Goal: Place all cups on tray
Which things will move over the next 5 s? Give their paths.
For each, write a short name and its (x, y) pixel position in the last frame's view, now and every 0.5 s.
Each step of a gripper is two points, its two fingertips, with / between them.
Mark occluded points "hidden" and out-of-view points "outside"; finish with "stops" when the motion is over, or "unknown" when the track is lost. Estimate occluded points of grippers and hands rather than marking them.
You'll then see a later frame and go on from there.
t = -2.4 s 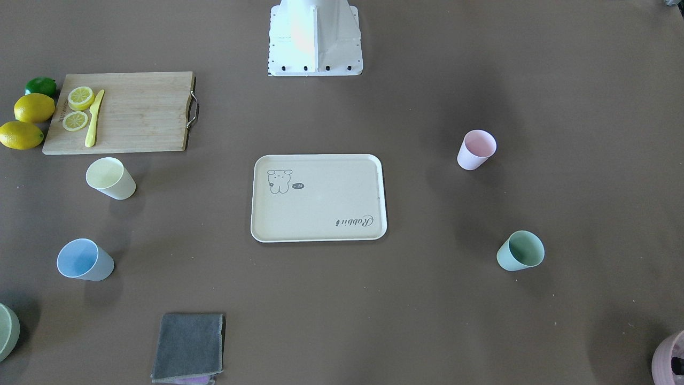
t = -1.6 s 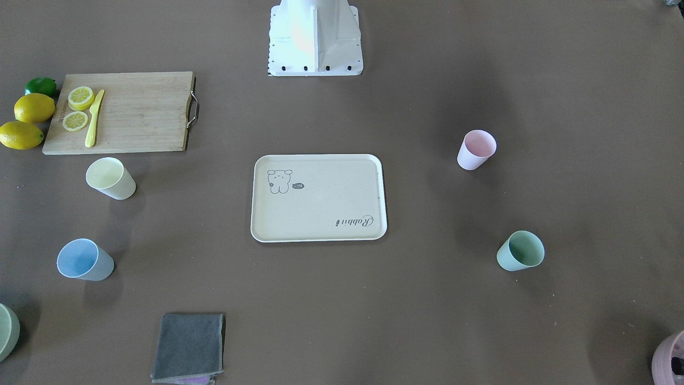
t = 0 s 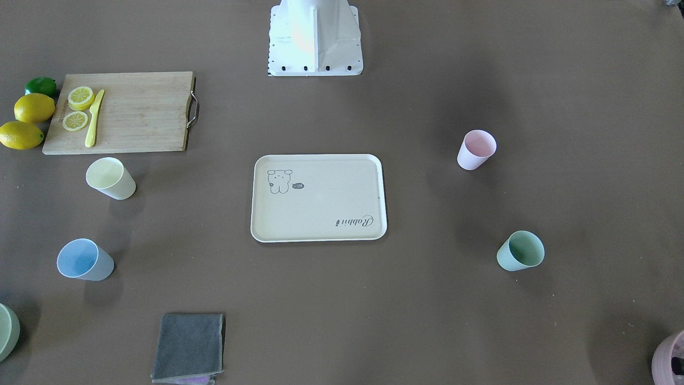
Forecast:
cream cup: (110, 178) (110, 178) (114, 176) (122, 174) (166, 172) (234, 171) (255, 170) (271, 170) (286, 169) (285, 170) (280, 171)
pink cup: (477, 150) (477, 150) (477, 150) (477, 150) (477, 150) (477, 150) (471, 151) (465, 152) (459, 154) (418, 164) (373, 176)
robot's left gripper: outside outside outside outside/(675, 113) (645, 127)/(613, 129) (582, 137)/(552, 140) (531, 142)/(502, 144) (502, 148)/(477, 151) (479, 153)/(478, 153) (429, 161)/(428, 161) (387, 173)/(386, 173)
robot's right gripper: outside (22, 176)/outside (88, 171)/(57, 179) (105, 173)/(86, 178) (146, 180)/(144, 180) (220, 175)/(219, 176) (262, 171)/(261, 171) (259, 174)/(247, 176) (174, 188)/(131, 195) (101, 223)/(53, 230) (68, 248)/(20, 256)

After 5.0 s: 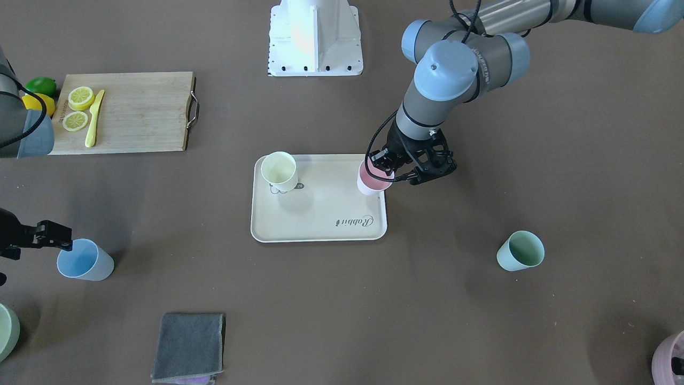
blue cup: (84, 260) (84, 260) (106, 255) (177, 237) (248, 219) (268, 214) (273, 214) stops
green cup: (520, 250) (520, 250) (520, 250) (520, 250) (520, 250) (502, 248) (477, 245) (453, 242) (417, 230) (381, 217) (358, 210)
robot's left gripper: (389, 173)/(388, 173) (378, 167)/(366, 170) (419, 152)/(382, 161) (518, 176)/(477, 180) (581, 229)/(540, 232) (572, 246)/(533, 251) (539, 250)/(520, 252) (476, 243)/(475, 244) (387, 216)/(386, 217) (378, 204)/(363, 208) (456, 189)/(415, 196)
robot's right gripper: (69, 246)/(20, 254) (72, 256)/(26, 262) (78, 256)/(69, 257) (131, 250)/(129, 250) (237, 220)/(236, 220) (267, 210)/(264, 210) (267, 209)/(231, 212) (210, 218)/(168, 221) (151, 225)/(107, 230) (132, 224)/(88, 230) (90, 220)/(45, 226)

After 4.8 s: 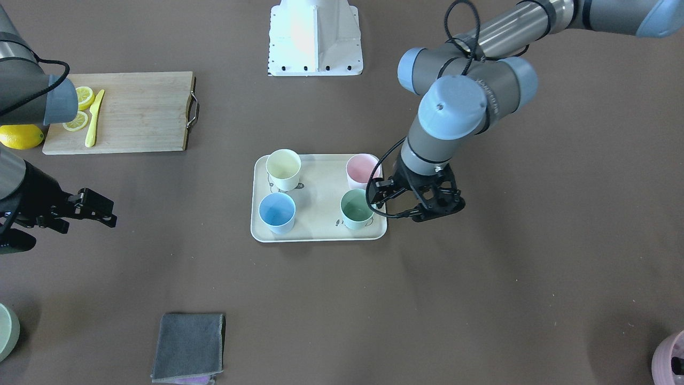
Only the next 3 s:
robot's left gripper: (414, 197)/(380, 205) (540, 186)/(497, 188) outside/(648, 168) outside stops
robot's right gripper: (112, 223)/(68, 229) (42, 213)/outside outside outside stops

